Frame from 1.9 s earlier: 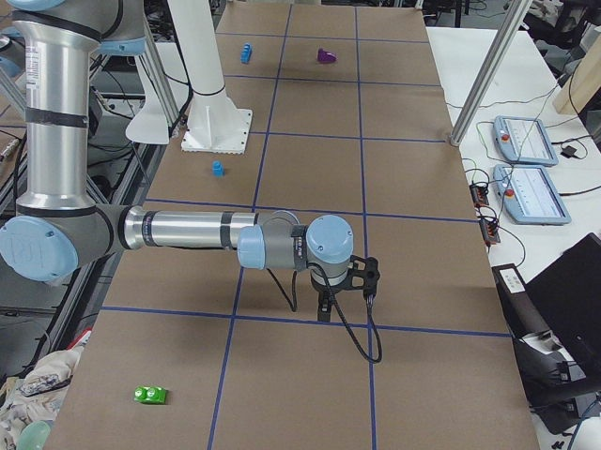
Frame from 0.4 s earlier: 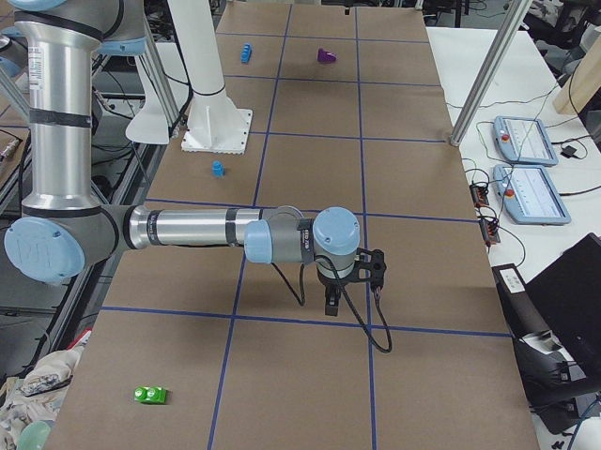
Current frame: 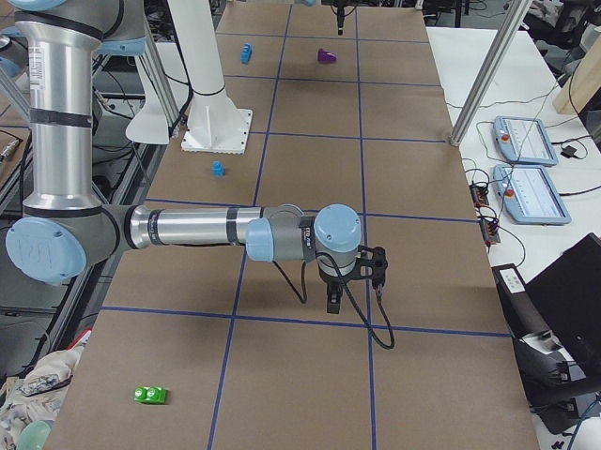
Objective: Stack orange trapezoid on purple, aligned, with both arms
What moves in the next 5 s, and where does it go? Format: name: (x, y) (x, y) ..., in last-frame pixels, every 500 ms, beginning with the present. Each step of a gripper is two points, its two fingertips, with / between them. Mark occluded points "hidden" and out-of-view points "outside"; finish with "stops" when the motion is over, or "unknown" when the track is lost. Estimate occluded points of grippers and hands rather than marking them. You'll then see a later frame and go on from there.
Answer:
purple trapezoid block: (326, 56) (326, 56) (326, 56) (326, 56) (329, 57) (333, 58) (340, 69) (347, 88) (348, 107) (349, 126) (348, 131)
robot's left gripper: (339, 29)/(339, 36) (327, 43)/(328, 51) (323, 49)/(324, 58) (322, 50)/(322, 59) (321, 56)/(321, 60) (324, 56)/(324, 59) (337, 67)/(335, 70) (344, 90)/(342, 94) (346, 111)/(344, 116) (346, 125)/(343, 129) (343, 129)/(340, 134)
robot's right gripper: (337, 271)/(334, 305) (337, 265)/(335, 298) (337, 258)/(333, 292) (340, 256)/(335, 289) (341, 254)/(337, 287) (344, 251)/(340, 284) stops

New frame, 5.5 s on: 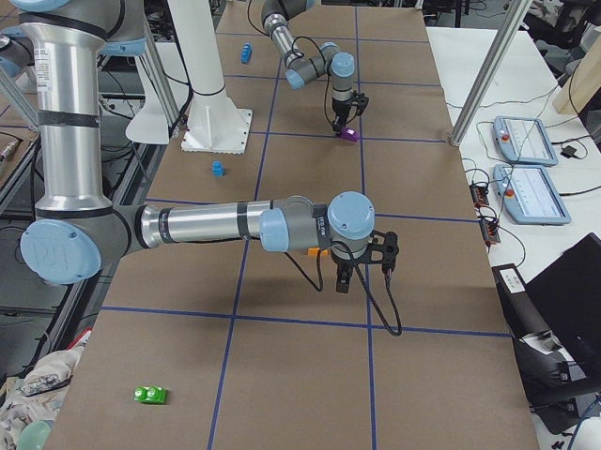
orange trapezoid block: (317, 248) (317, 248) (317, 248) (317, 248) (317, 248) (317, 248) (317, 248) (317, 248) (320, 240) (331, 208) (340, 174)
robot's left gripper: (343, 130)/(339, 136) (350, 121)/(343, 134) (362, 100)/(356, 112) (360, 81)/(354, 93) (358, 79)/(353, 92) (356, 81)/(351, 93) (356, 81)/(351, 93) (356, 80)/(351, 92) (355, 79)/(350, 91) (352, 73)/(347, 84) (355, 57)/(348, 68)
robot's right gripper: (348, 251)/(343, 283) (347, 247)/(343, 280) (345, 234)/(342, 262) (331, 226)/(331, 251) (322, 223)/(322, 247) (319, 230)/(319, 253) (316, 234)/(316, 255) (313, 239)/(313, 256) (312, 242)/(312, 251) (317, 216)/(316, 224) (336, 166)/(334, 173)

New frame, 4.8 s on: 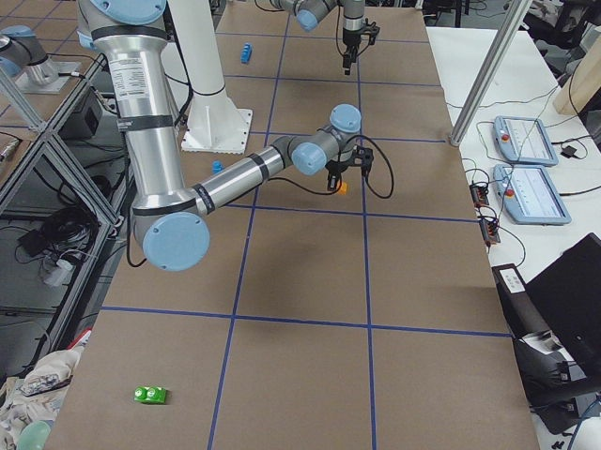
orange trapezoid block: (338, 187) (343, 147) (346, 119) (346, 117) (345, 118) (345, 121) (345, 123) stops
robot's left gripper: (353, 63)/(347, 74) (356, 45)/(349, 56) (356, 30)/(349, 41) stops
robot's right gripper: (331, 182)/(330, 190) (341, 135)/(339, 142) (342, 115)/(339, 120) (342, 113)/(338, 117) (342, 117)/(339, 121) (341, 119)/(337, 123) (342, 121)/(338, 125) (343, 124)/(339, 128) stops

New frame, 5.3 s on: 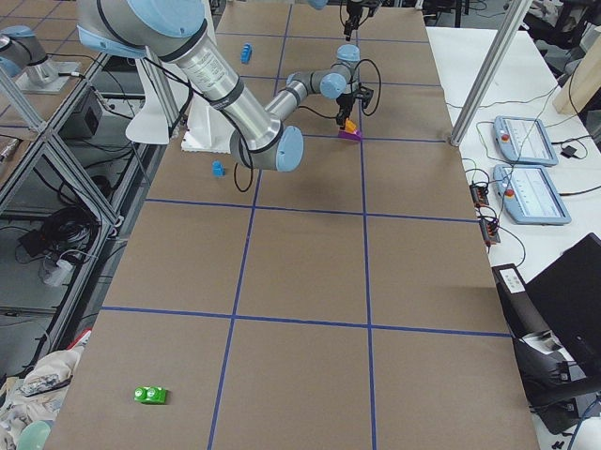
robot's left gripper: (355, 30)/(348, 41) (355, 28)/(348, 39) (355, 14)/(347, 23) outside/(349, 3) outside/(343, 1) outside stops
robot's right gripper: (345, 124)/(342, 130) (352, 110)/(344, 124) (358, 116)/(353, 133) (368, 171)/(368, 192) (362, 224)/(363, 250) (354, 257)/(355, 287) (343, 283)/(344, 318) (334, 291)/(333, 326) (328, 296)/(328, 332) stops

